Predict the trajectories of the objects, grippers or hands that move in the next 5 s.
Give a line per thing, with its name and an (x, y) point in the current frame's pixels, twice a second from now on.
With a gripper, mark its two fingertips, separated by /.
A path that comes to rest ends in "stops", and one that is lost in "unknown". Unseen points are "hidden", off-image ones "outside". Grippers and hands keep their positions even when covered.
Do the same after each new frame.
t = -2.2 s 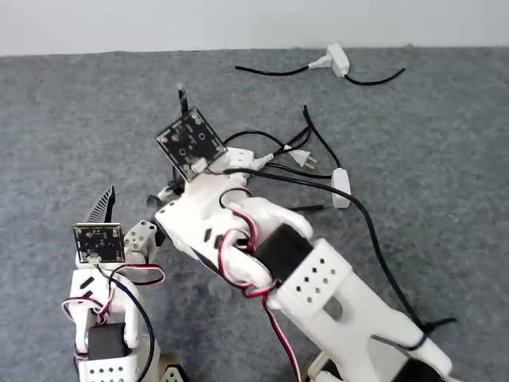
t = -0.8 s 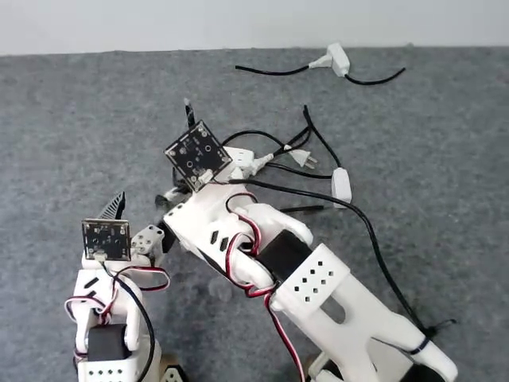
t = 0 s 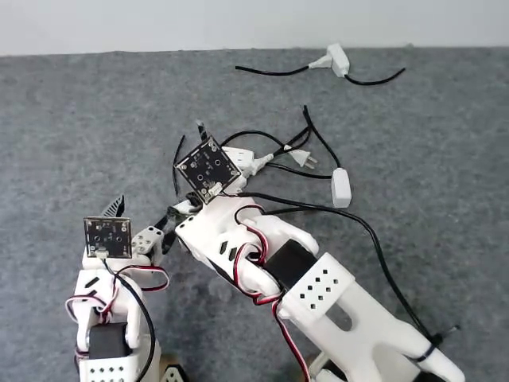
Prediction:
left gripper: (123, 194)/(184, 201) (122, 195)/(183, 201) (122, 195)/(183, 201) (113, 192)/(174, 194) (110, 191)/(171, 192) (109, 189)/(171, 190) (108, 189)/(170, 189) (112, 188)/(173, 191) (116, 188)/(177, 191) (119, 188)/(180, 192) (121, 188)/(182, 193)
right gripper: (169, 211)/(198, 120) (171, 213)/(200, 119) (172, 213)/(202, 116) (188, 238)/(205, 175) (195, 229)/(212, 180) (200, 211)/(219, 171) (189, 213)/(212, 174) (179, 232)/(197, 189) (179, 235)/(197, 193) (186, 229)/(206, 189) (193, 223)/(214, 185)

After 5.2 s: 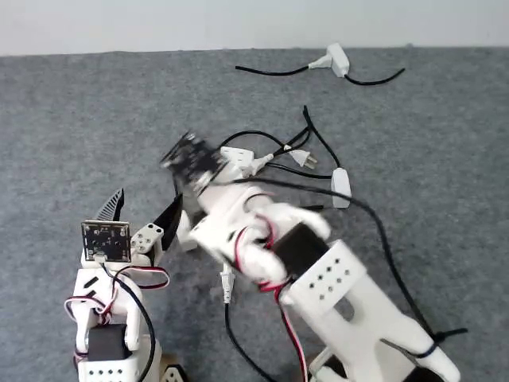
white plug with curved black cord: (233, 314) (233, 314) (233, 314) (233, 314) (233, 314) (234, 314) (235, 314) (237, 314) (260, 307) hidden hidden
left gripper: (122, 188)/(183, 193) (110, 187)/(170, 188) (110, 188)/(170, 189) (110, 188)/(170, 189) (110, 188)/(170, 189) (111, 188)/(170, 189) (111, 188)/(170, 189) (111, 188)/(170, 189) (114, 188)/(174, 190) (120, 190)/(181, 196) (126, 193)/(189, 204)
right gripper: (196, 220)/(217, 183) (240, 250)/(265, 226) (230, 286)/(257, 267) (222, 297)/(247, 279) (222, 299)/(248, 283) (224, 298)/(247, 286) (227, 296)/(245, 287) (231, 294)/(242, 289) (250, 284)/(260, 279) (249, 270)/(258, 263) (231, 255)/(239, 248)

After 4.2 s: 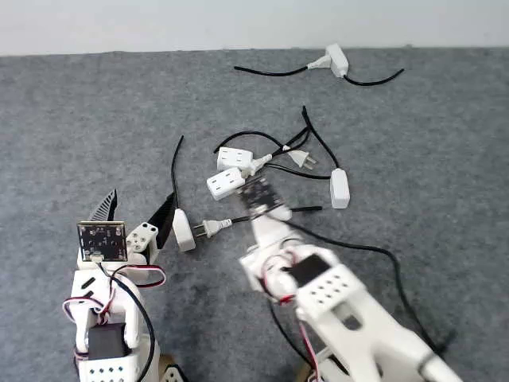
left gripper: (116, 189)/(176, 191) (122, 191)/(184, 199) (129, 194)/(192, 208) (135, 194)/(198, 210) (134, 193)/(196, 208) (132, 193)/(195, 210) (139, 194)/(201, 214) (148, 196)/(208, 218) (155, 197)/(214, 220) (153, 196)/(213, 214) (137, 193)/(199, 203)
right gripper: (260, 279)/(270, 273) (242, 264)/(250, 257) (224, 249)/(231, 241) (220, 243)/(226, 235) (218, 247)/(225, 239) (217, 249)/(223, 241) (216, 249)/(222, 241) (216, 250)/(222, 242) (217, 252)/(224, 244) (227, 261)/(234, 253) (233, 267)/(239, 259)

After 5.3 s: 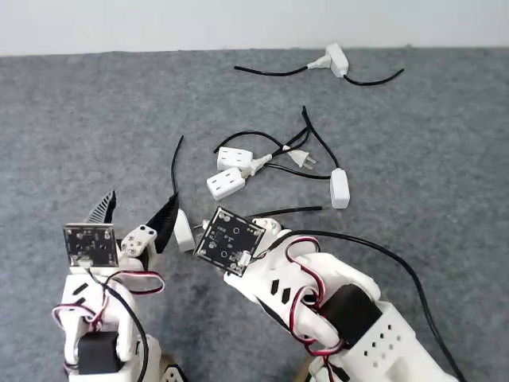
white plug with curved black cord: hidden hidden hidden hidden hidden (259, 301) (262, 299) (263, 301) (264, 314) (266, 311) (270, 276)
left gripper: (115, 189)/(178, 192) (135, 194)/(197, 202) (145, 195)/(206, 207) (154, 196)/(214, 213) (165, 199)/(223, 220) (131, 193)/(190, 200) (102, 188)/(164, 185) stops
right gripper: (233, 267)/(239, 259) (232, 267)/(239, 259) (228, 261)/(235, 253) (227, 260)/(233, 252) (232, 269)/(239, 261) (240, 276)/(247, 269) (247, 279)/(255, 273) (246, 284)/(255, 278) (242, 299)/(251, 292) (245, 294)/(254, 287) (250, 260)/(258, 253)

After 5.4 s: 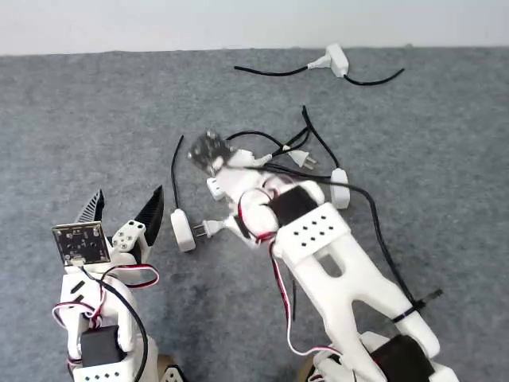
white plug with curved black cord: (274, 245) (235, 223) (220, 208) (218, 217) (217, 222) (217, 222) (217, 222) (217, 222) (217, 222) (217, 222) (221, 218)
left gripper: (101, 189)/(162, 185) (99, 189)/(161, 185) (99, 188)/(161, 184) (99, 188)/(161, 184) (105, 189)/(165, 186) (118, 190)/(177, 191) (150, 197)/(208, 212) (149, 201)/(204, 212) (117, 195)/(172, 196) (84, 190)/(139, 181) (74, 187)/(129, 175)
right gripper: (253, 231)/(261, 223) (214, 213)/(222, 205) (199, 197)/(207, 189) (204, 201)/(217, 189) (233, 214)/(250, 201) (297, 240)/(317, 229) (296, 245)/(315, 234) (293, 247)/(313, 235) (259, 241)/(272, 224) (225, 236)/(231, 214) (213, 225)/(216, 204)

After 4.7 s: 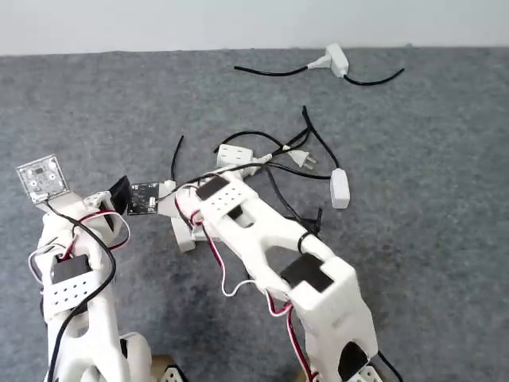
white plug with curved black cord: (217, 222) (224, 215) (230, 208) (235, 202) hidden hidden hidden hidden hidden hidden hidden
white plug with straight black cord: (245, 223) hidden hidden hidden (231, 185) (232, 189) (222, 204) (217, 217) (225, 247) (229, 277) (211, 286)
left gripper: (72, 188)/(126, 175) (76, 187)/(131, 175) (80, 186)/(135, 175) (94, 185)/(149, 179) (136, 189)/(194, 197) (145, 195)/(206, 213) (146, 192)/(208, 211) (140, 189)/(201, 204) (146, 190)/(204, 205) (152, 192)/(210, 209) (148, 193)/(206, 208)
right gripper: (212, 234)/(215, 209) (214, 220)/(217, 200) (217, 206)/(220, 191) (220, 192)/(223, 182) (221, 184)/(228, 175) (220, 186)/(226, 177) (211, 201)/(217, 192) (211, 215)/(217, 205) (209, 232)/(216, 216) (211, 243)/(218, 221) (230, 231)/(241, 211)

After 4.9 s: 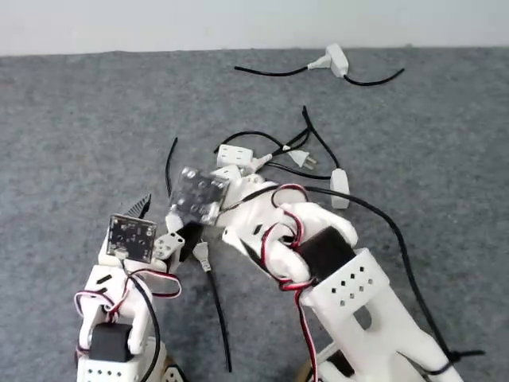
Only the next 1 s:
left gripper: (151, 193)/(209, 210) (135, 191)/(194, 201) (119, 188)/(179, 193)
right gripper: (229, 229)/(239, 209) (233, 237)/(246, 219) (237, 245)/(253, 229)

